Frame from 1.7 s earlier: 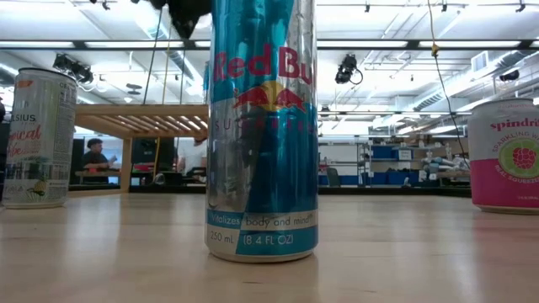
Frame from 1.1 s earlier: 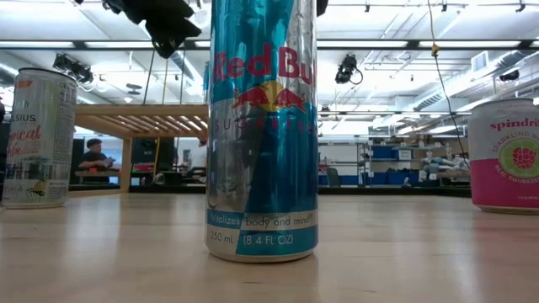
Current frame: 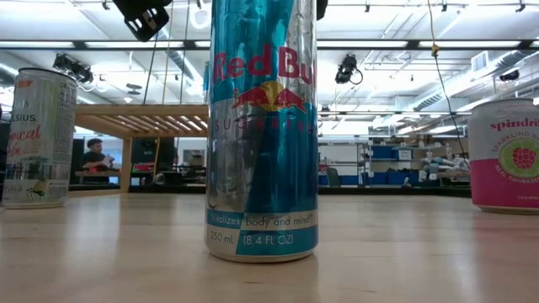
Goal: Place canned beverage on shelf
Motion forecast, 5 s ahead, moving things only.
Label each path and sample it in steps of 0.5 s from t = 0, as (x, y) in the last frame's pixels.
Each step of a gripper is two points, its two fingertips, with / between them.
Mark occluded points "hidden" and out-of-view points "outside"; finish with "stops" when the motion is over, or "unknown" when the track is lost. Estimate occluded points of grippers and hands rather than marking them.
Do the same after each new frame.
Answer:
pink and white soda can: hidden hidden hidden hidden hidden hidden (221, 180) (223, 157) (226, 118) (227, 94) (227, 93)
robot's left gripper: (166, 1)/outside outside outside outside outside outside outside outside outside outside outside
robot's right gripper: outside/(267, 11) outside/(256, 0) (215, 65)/(241, 98) (226, 110)/(260, 132) (219, 142)/(258, 157) (220, 181)/(261, 190) (217, 182)/(251, 192) (226, 185)/(254, 193) (242, 111)/(263, 130) (247, 82)/(265, 104) (249, 83)/(265, 104)

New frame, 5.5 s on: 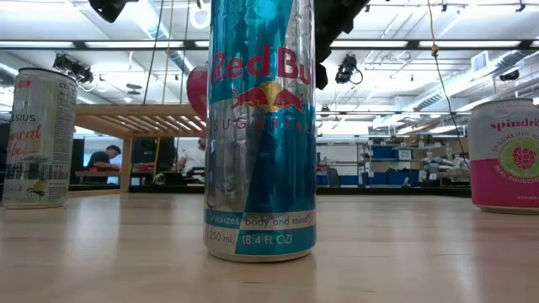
pink and white soda can: (227, 93) (228, 94) (228, 95) (226, 94) (225, 94) (221, 86) (214, 72) (212, 68) (211, 67) stops
robot's left gripper: outside (138, 0)/outside (145, 13)/outside outside outside outside (204, 47)/(181, 1) (220, 82)/(200, 28) (217, 94)/(192, 37) (214, 97)/(188, 42) (212, 93)/(191, 51)
robot's right gripper: (249, 83)/(264, 104) (248, 84)/(264, 104) (248, 86)/(264, 106) (248, 86)/(265, 106) (248, 81)/(264, 106) (247, 73)/(260, 102) (244, 53)/(253, 90) (246, 49)/(253, 89) stops

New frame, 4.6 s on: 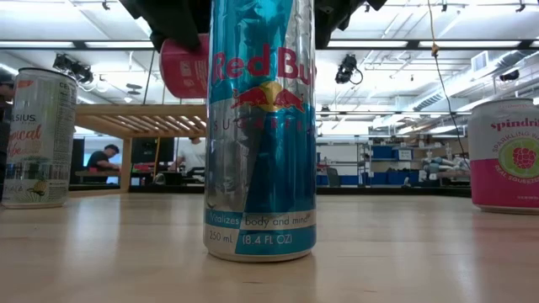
pink and white soda can: (210, 65) (209, 63) (200, 56) (217, 3) (200, 1) (180, 8) (164, 19) (163, 25) (166, 19) (171, 12) (179, 8)
robot's left gripper: (213, 96)/(188, 44) (210, 93)/(188, 50) (201, 83)/(178, 41) (212, 28)/outside (193, 7)/outside (163, 15)/(183, 1) (154, 41)/(175, 33) (154, 40)/(175, 33) (159, 32)/(180, 24) (162, 28)/(183, 21) (164, 25)/(185, 17)
robot's right gripper: (247, 51)/(254, 91) (248, 46)/(254, 89) (253, 10)/(256, 74) outside/(274, 13) outside outside outside outside outside outside/(214, 7) outside/(215, 6)

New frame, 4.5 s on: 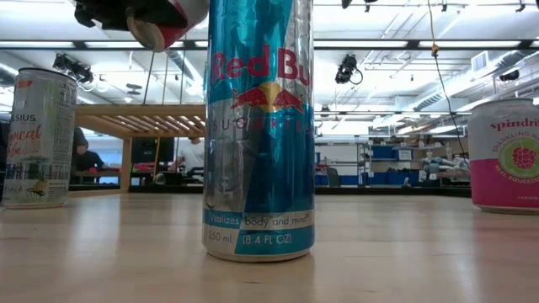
pink and white soda can: (171, 12) (179, 8) (187, 3) (194, 0) (194, 0) (194, 0) (201, 5) (212, 18) (210, 37) (209, 54) (211, 61)
robot's left gripper: (162, 28)/(183, 21) (164, 25)/(185, 17) (173, 6)/outside (190, 4)/outside (190, 2)/outside (189, 2)/outside outside outside outside stops
robot's right gripper: outside/(214, 7) outside/(215, 6) outside/(209, 5) outside outside outside outside/(211, 6) outside/(211, 16) (197, 26)/(208, 45) (189, 44)/(201, 57) (198, 61)/(211, 70)

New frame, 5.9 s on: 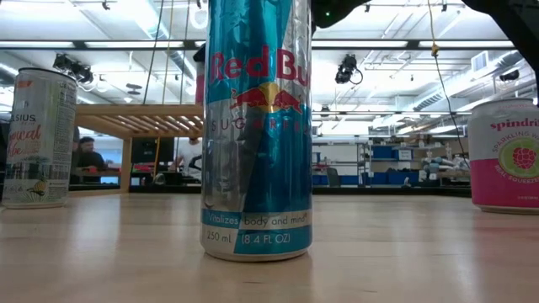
robot's left gripper: outside outside outside (176, 0)/outside (182, 33)/(195, 28) (188, 49)/(199, 41) (188, 58)/(199, 52) (193, 57)/(200, 45) (193, 58)/(200, 46) (197, 52)/(199, 38) (196, 57)/(200, 41)
robot's right gripper: (194, 57)/(209, 69) (210, 16)/(224, 35) outside outside/(332, 9) (367, 17)/(359, 53) (384, 53)/(372, 80) (388, 73)/(380, 95) stops

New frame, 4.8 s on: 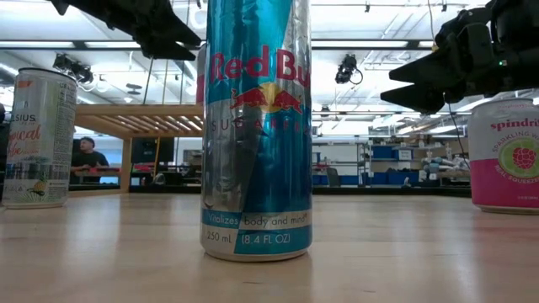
pink and white soda can: (217, 74) (217, 74) (217, 74) (217, 74) (219, 74) (219, 74) (219, 74) (219, 74) (214, 75) (208, 77) (187, 79)
robot's left gripper: (195, 58)/(200, 42) (191, 61)/(201, 45) (193, 58)/(202, 43) (196, 67)/(204, 54) (208, 71)/(216, 56) (215, 71)/(221, 56) (219, 71)/(224, 56) (219, 69)/(223, 59) (216, 72)/(223, 61) (203, 73)/(216, 66) (177, 69)/(196, 66)

